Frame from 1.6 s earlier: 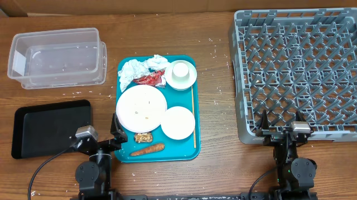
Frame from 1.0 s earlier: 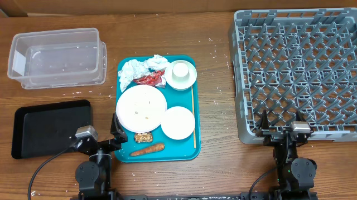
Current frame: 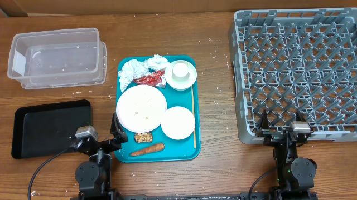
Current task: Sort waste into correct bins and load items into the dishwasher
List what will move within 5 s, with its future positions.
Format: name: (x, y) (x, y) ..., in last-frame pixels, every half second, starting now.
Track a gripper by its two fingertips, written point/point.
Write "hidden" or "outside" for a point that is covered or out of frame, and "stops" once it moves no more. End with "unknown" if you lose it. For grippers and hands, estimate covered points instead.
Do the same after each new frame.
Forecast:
robot's left gripper: (87, 122)/(114, 115) (87, 122)/(114, 115) (87, 122)/(114, 115) (87, 122)/(114, 115) (87, 122)/(114, 115) (91, 115)/(118, 112) (124, 116)/(139, 120) (123, 113)/(141, 120) (106, 86)/(133, 84) (133, 75)/(161, 78) (173, 94)/(201, 109)

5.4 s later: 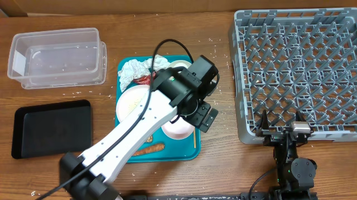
robot's left gripper: (182, 107)/(208, 122) (176, 120)/(203, 130) (175, 124)/(202, 132) (180, 117)/(206, 125) (162, 79)/(190, 81) (123, 60)/(150, 54) (119, 70)/(144, 66) (118, 73)/(140, 68) (118, 75)/(140, 71) (124, 75)/(137, 72) (130, 74)/(130, 74)

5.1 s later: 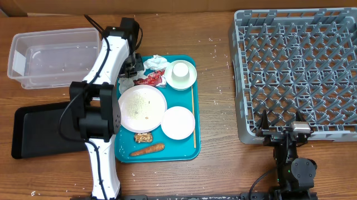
large crumpled white napkin: (130, 77) (131, 76) (130, 75) (130, 77) (129, 70) (106, 36) (77, 52) (68, 66) stops
robot's left gripper: (130, 76)/(130, 76) (121, 48)/(130, 46) (126, 68)/(139, 65) (132, 72)/(137, 71) (131, 67)/(131, 67) (106, 17)/(106, 17) (44, 38)/(67, 21) (84, 53)/(106, 38) (125, 58)/(149, 48) (147, 68)/(167, 60) (152, 63)/(156, 62)

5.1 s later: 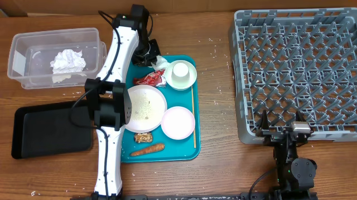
small crumpled white napkin: (159, 63) (134, 38) (95, 43) (83, 56) stops
red foil wrapper: (151, 79) (151, 79) (151, 79) (151, 79) (151, 79) (151, 79) (151, 79) (151, 79) (151, 79) (148, 76) (137, 49)
robot's left gripper: (152, 64)/(155, 63) (126, 22)/(126, 22) (61, 41)/(74, 27) (80, 53)/(101, 34) (132, 46)/(157, 37) (118, 58)/(146, 51) (127, 66)/(150, 65) (136, 73)/(155, 76) (136, 77)/(153, 81) (140, 77)/(148, 79) (137, 55)/(137, 55)

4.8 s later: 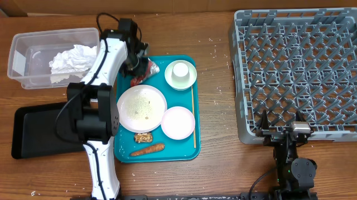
red foil wrapper: (145, 73) (124, 13) hidden (66, 60) (66, 60) hidden hidden hidden (66, 60) hidden hidden
robot's left gripper: (140, 74)/(140, 74) (120, 14)/(120, 14) (53, 31)/(56, 28) (55, 58)/(68, 46) (64, 34)/(92, 16) (75, 57)/(104, 41) (114, 52)/(141, 41) (129, 54)/(161, 50) (127, 52)/(159, 49) (85, 50)/(117, 37) (57, 51)/(89, 35)
robot's right gripper: (264, 111)/(296, 111) (264, 111)/(296, 111) (264, 111)/(296, 111) (264, 111)/(296, 111) (264, 111)/(296, 111) (264, 111)/(296, 111) (264, 111)/(296, 111) (264, 111)/(296, 111) (264, 111)/(296, 111) (264, 111)/(296, 111) (241, 120)/(268, 108)

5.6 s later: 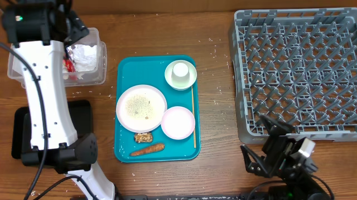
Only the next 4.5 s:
small white cup: (180, 71) (180, 71) (180, 71) (180, 71) (180, 71) hidden hidden hidden (194, 31) (272, 33)
robot's left gripper: (40, 53)/(71, 33) (24, 60)/(54, 38) stops
robot's right gripper: (243, 141)/(262, 113) (242, 85)/(265, 59) (188, 54)/(211, 43) (166, 75)/(189, 66) (169, 71)/(194, 64) (170, 72)/(194, 66) (171, 77)/(193, 72) (173, 73)/(189, 70) (196, 24)/(214, 24) (272, 22)/(289, 29)

